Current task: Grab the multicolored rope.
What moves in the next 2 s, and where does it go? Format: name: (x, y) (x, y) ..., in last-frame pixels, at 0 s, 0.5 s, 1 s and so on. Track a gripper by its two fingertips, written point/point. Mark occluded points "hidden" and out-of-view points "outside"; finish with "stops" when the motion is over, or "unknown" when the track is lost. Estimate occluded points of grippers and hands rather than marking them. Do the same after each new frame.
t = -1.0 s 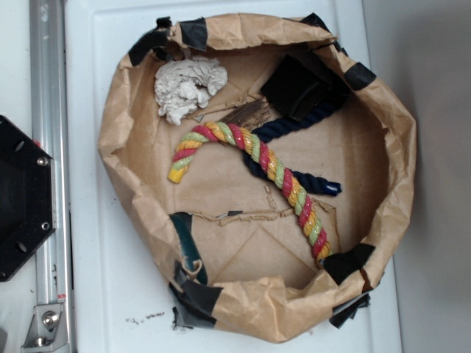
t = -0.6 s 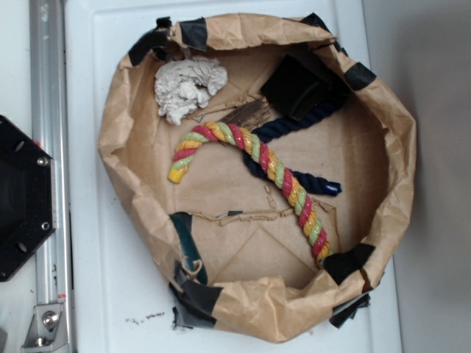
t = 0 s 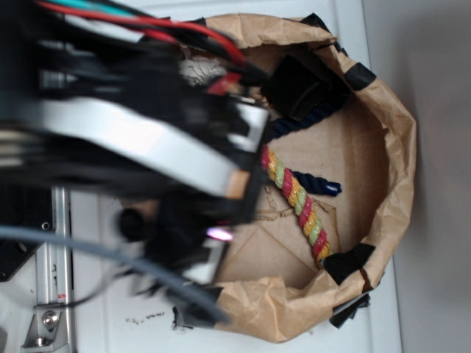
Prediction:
multicolored rope: (261, 172) (261, 172) (261, 172) (261, 172) (255, 161)
black robot gripper: (252, 121)/(208, 266) (328, 139)/(275, 246) (349, 174)/(271, 246) (334, 185)/(280, 236) (309, 197)/(293, 210)

